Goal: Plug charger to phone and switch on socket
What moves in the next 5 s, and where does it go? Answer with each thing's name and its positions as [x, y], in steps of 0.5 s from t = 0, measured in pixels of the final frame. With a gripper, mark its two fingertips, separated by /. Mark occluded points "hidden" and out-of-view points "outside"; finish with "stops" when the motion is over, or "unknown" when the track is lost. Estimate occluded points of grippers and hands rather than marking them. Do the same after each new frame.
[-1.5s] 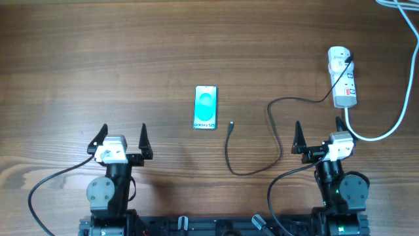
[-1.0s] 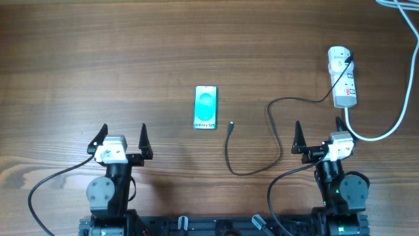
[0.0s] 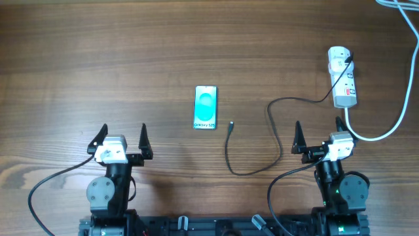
robot's left gripper: [107, 125]/[143, 125] [107, 125]/[143, 125] [107, 125]/[143, 125] [116, 123]/[151, 127] [152, 124]/[179, 145] [141, 96]/[169, 104] [177, 109]/[203, 109] [189, 102]/[223, 99] [194, 88]/[228, 87] [193, 101]/[225, 99] [191, 105]/[221, 105]

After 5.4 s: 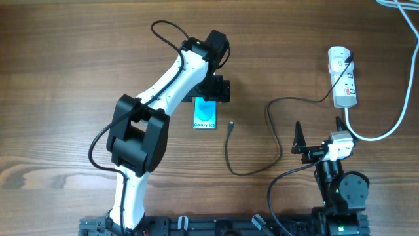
robot's left gripper: [194, 100]/[224, 101] [191, 102]/[220, 103] [191, 102]/[220, 103] [191, 106]/[220, 107] [193, 107]/[222, 108] [193, 109]/[221, 110] [193, 106]/[221, 107] [191, 108]/[220, 108] [193, 109]/[218, 109] stops

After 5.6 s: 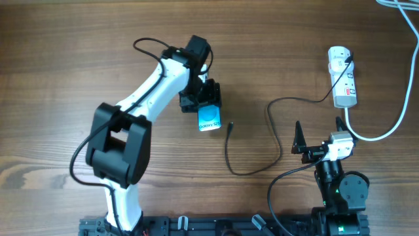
phone with turquoise screen: [208, 107] [221, 95] [219, 81] [207, 71] [199, 69] stops
robot's left gripper: [199, 110]/[220, 106] [221, 101]/[234, 86] [219, 90]/[223, 66] [207, 82]/[208, 56] [200, 79]/[199, 53] stops

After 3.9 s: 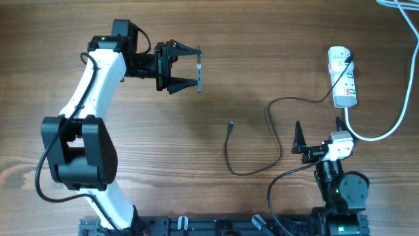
robot's right gripper: [298, 122]/[335, 118] [298, 122]/[335, 118] [298, 122]/[335, 118] [298, 122]/[335, 118] [298, 122]/[336, 117] [278, 132]/[311, 117] [268, 146]/[283, 132] [272, 146]/[289, 125] [273, 132]/[292, 111] [274, 117]/[281, 107] [271, 94]/[288, 97]

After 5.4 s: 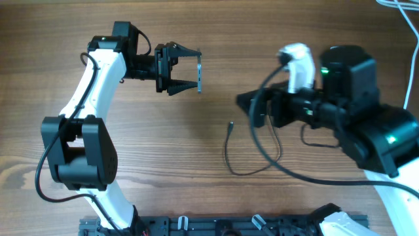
robot's right gripper: [237, 98]/[269, 88] [176, 93]/[213, 82] [179, 80]/[215, 78] [189, 75]/[206, 74] [187, 74]/[200, 73] [191, 72]/[202, 71] [191, 72]/[201, 70] [195, 70]/[199, 70] [197, 70]/[199, 70] [206, 65]/[206, 66] [208, 68]/[209, 69]

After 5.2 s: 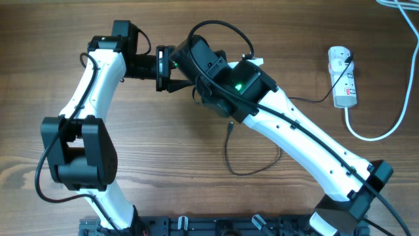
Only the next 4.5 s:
robot's left gripper: [199, 81]/[200, 58] [199, 78]/[200, 61] [199, 75]/[200, 64] [200, 70]/[200, 69] [200, 70]/[200, 69] [203, 68]/[203, 67] [206, 68]/[206, 68] stops
robot's right gripper: [208, 68]/[209, 69] [207, 69]/[207, 70] [203, 68]/[203, 69] [204, 68]/[204, 72] [210, 63]/[226, 95] [278, 69]/[314, 90] [261, 109]/[291, 126] [246, 117]/[274, 134] [244, 115]/[272, 132] [242, 113]/[269, 130]

